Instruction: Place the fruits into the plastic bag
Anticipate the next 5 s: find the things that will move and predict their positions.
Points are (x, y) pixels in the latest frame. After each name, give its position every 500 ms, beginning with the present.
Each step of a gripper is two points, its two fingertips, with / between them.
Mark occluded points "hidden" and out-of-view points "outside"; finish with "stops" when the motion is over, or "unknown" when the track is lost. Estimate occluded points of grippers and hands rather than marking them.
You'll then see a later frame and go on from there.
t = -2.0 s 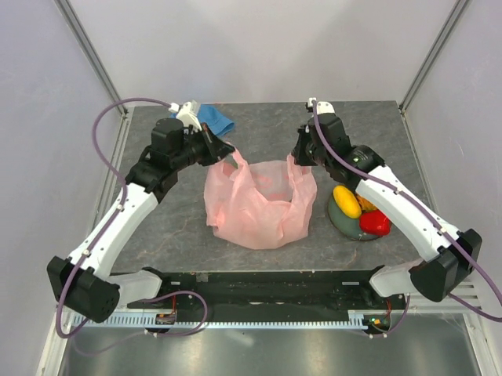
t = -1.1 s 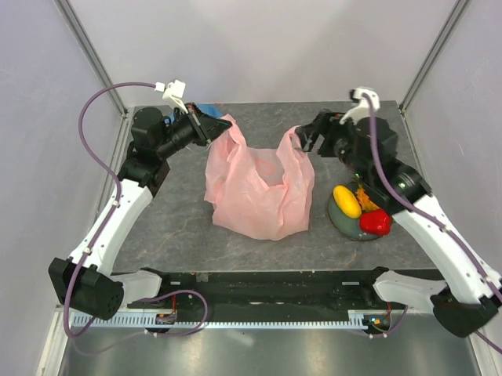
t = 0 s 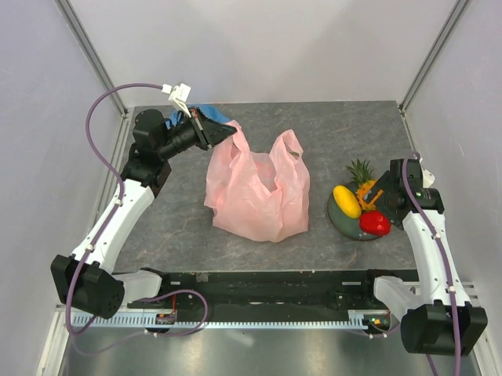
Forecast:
yellow mango: (347, 201) (347, 201) (347, 201) (347, 202) (347, 203) (346, 203) (345, 205) (341, 204) (337, 157) (272, 142) (256, 173)
robot's right gripper: (368, 202)/(390, 220) (368, 208)/(392, 219) (365, 210)/(386, 220) (336, 201)/(358, 203) (334, 193)/(356, 190) (331, 197)/(350, 191) (332, 199)/(349, 193) (331, 198)/(346, 193) (330, 152)/(348, 151) (273, 123)/(287, 122) (245, 162)/(259, 159)

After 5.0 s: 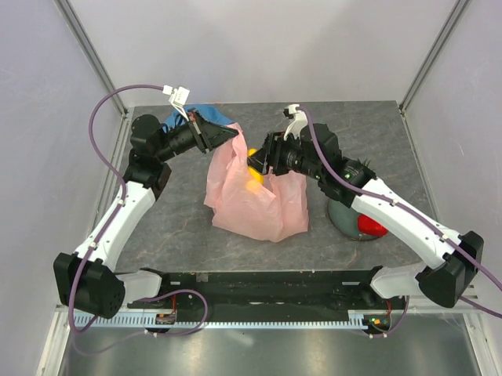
yellow mango: (256, 170) (258, 196) (269, 214) (266, 226) (261, 228) stops
robot's right gripper: (246, 161)/(259, 159) (246, 186)/(261, 182) (266, 201)/(281, 198) (264, 202)/(287, 197) (256, 189)/(275, 185) (266, 149)/(284, 150) (337, 145)/(359, 153) (345, 163)/(372, 163) (346, 164)/(371, 158) (348, 171)/(373, 164) (351, 173)/(367, 168)

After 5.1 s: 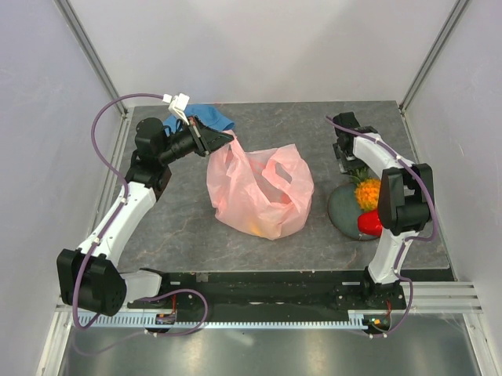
pink plastic bag: (260, 188) (260, 188) (260, 188) (260, 187) (260, 186) (259, 186) (257, 187) (252, 193) (256, 199) stops
yellow mango: (257, 226) (257, 226) (257, 226) (257, 226) (257, 226) (257, 226) (256, 227) (250, 228) (250, 229) (250, 230) (242, 224)
toy pineapple: (369, 187) (366, 187) (372, 150) (318, 116) (265, 143) (264, 152) (268, 170) (265, 189) (272, 196) (277, 210) (273, 220)
red bell pepper: (373, 222) (372, 223) (370, 212) (368, 207) (368, 207) (368, 207) hidden (368, 207) stops
robot's right gripper: (351, 173)/(366, 168) (359, 169)/(363, 168) (370, 127)/(373, 126) (336, 85)/(338, 86) (267, 115)/(270, 115) (268, 127)/(271, 127) (261, 145)/(263, 145) (249, 173)/(251, 172) (260, 176)/(262, 175) (258, 199)/(260, 197) (258, 206)/(270, 199)

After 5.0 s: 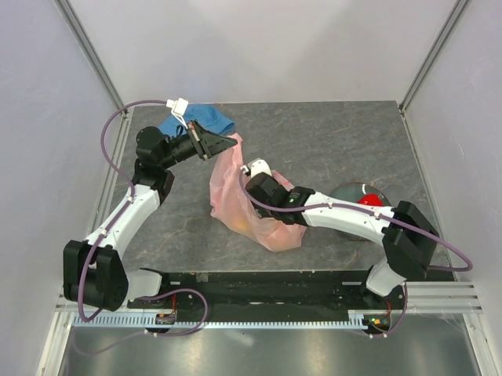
red bell pepper: (368, 207) (368, 207) hidden (368, 207) (368, 207) (368, 207) (370, 209) (366, 199) (324, 150) (257, 161) (250, 192)
robot's right gripper: (259, 206)/(269, 200) (262, 191)/(286, 182) (296, 171)/(325, 168) (339, 166)/(363, 178) (366, 186)/(385, 205) (361, 198)/(378, 217) (363, 203)/(377, 220) (364, 193)/(377, 209) (317, 145)/(332, 153) (246, 162)/(261, 160) (230, 197)/(246, 190)

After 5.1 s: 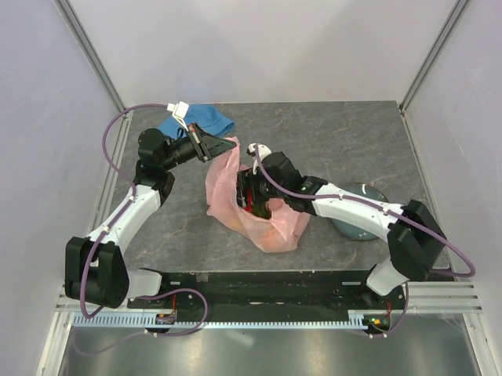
pink plastic bag: (255, 202) (257, 202) (257, 202) (257, 202) (257, 202) (256, 202) (258, 198) (262, 165) (267, 165) (271, 165) (269, 159)
yellow mango: (242, 223) (239, 222) (238, 222) (238, 222) (238, 222) (238, 222) (240, 220) (250, 204) (251, 206) (251, 209) (252, 199)
toy pineapple: (267, 219) (267, 219) (267, 219) (267, 219) (267, 219) (267, 219) (270, 216) (272, 176) (279, 176) (286, 177) (291, 168)
red bell pepper: (249, 195) (248, 198) (250, 200) (250, 201) (250, 201) hidden hidden hidden hidden hidden (273, 154)
robot's left gripper: (235, 143)/(235, 143) (235, 143)/(235, 143) (235, 142)/(235, 142) (235, 142)/(235, 142) (235, 142)/(235, 142) (235, 142)/(235, 142) (235, 142)/(235, 142) (231, 113)/(231, 113) (227, 110)/(227, 110) (232, 115)/(232, 115) (229, 109)/(229, 109)
robot's right gripper: (232, 199)/(247, 193) (234, 200)/(250, 194) (238, 197)/(260, 189) (247, 199)/(266, 190) (254, 212)/(273, 197) (265, 223)/(276, 209) (280, 216)/(281, 215) (289, 140)/(289, 140) (326, 132)/(326, 132) (328, 155)/(328, 155) (319, 144)/(322, 145)

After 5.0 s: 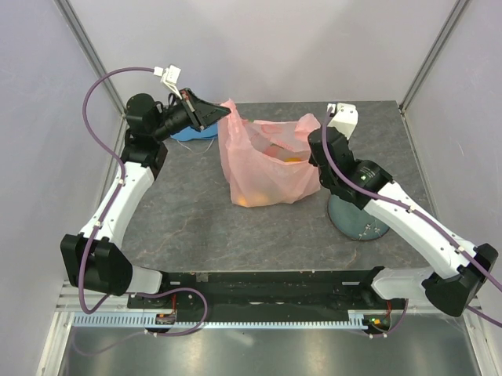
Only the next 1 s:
robot's left gripper: (229, 109)/(229, 109) (220, 114)/(232, 114) (189, 113)/(207, 108)
robot's right gripper: (320, 144)/(322, 144) (308, 139)/(336, 142) (350, 107)/(378, 118)

